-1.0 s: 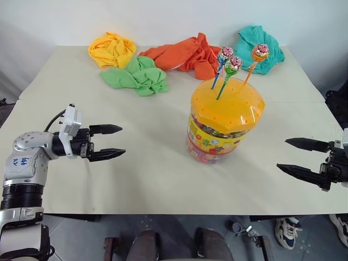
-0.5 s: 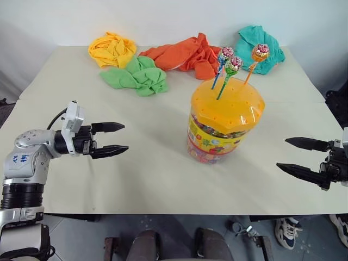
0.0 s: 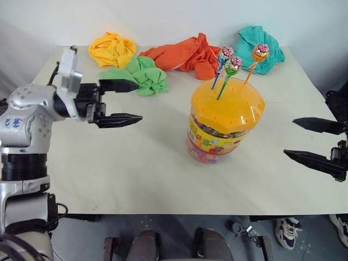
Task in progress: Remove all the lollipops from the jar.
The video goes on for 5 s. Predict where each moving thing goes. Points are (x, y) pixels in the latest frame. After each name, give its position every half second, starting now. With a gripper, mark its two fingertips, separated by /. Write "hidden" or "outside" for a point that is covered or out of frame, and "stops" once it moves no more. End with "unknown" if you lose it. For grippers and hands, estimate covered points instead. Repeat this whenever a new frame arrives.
blue lollipop: (223, 61) (223, 61) (224, 61) (225, 54) (210, 35) (146, 85) (135, 144) (141, 149) (142, 149) stops
green lollipop: (231, 71) (231, 71) (232, 71) (232, 70) (227, 67) (226, 67) (227, 66) (228, 66) (229, 66) (232, 66) (233, 61)
left gripper: (139, 86)/(143, 117) (197, 66)/(202, 93) (220, 56)/(225, 80) (224, 61)/(228, 72) (215, 48)/(217, 52) (149, 93)/(150, 95) (137, 145)/(138, 148) (152, 118)/(153, 126) (189, 62)/(191, 89) (231, 60)/(234, 90) (235, 70)/(238, 75)
right gripper: (292, 121)/(283, 151) (289, 111)/(277, 142) (291, 102)/(278, 134) (302, 92)/(286, 125) (304, 93)/(289, 127) (276, 123)/(270, 158) (258, 133)/(255, 167) (272, 118)/(265, 152) (301, 94)/(288, 130) (303, 97)/(289, 133) (306, 100)/(289, 135)

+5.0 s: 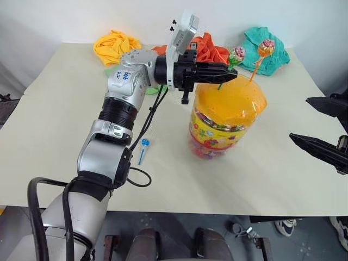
blue lollipop: (144, 148) (144, 148) (142, 149) (141, 147) (136, 149) stops
green lollipop: (233, 61) (234, 23) (190, 89) (158, 142) stops
orange lollipop: (263, 54) (262, 57) (260, 56) (258, 55) (257, 55) (258, 55) (257, 55) (277, 21) (308, 105) (275, 149) (254, 144)
left gripper: (235, 70)/(238, 75) (236, 35)/(238, 40) (189, 92)/(191, 96) (154, 136)/(156, 140) (162, 73)/(170, 97) (164, 73)/(160, 107) (157, 73)/(157, 107) (156, 76)/(155, 109) (153, 103)/(148, 133) (162, 126)/(154, 158) (147, 119)/(143, 148)
right gripper: (306, 100)/(289, 135) (306, 98)/(290, 134) (300, 98)/(286, 131) (295, 97)/(282, 129) (308, 86)/(289, 114) (260, 63)/(246, 85) (242, 59)/(237, 67) (256, 27)/(253, 32) (294, 109)/(293, 111) (267, 152)/(265, 153) (269, 133)/(265, 149)

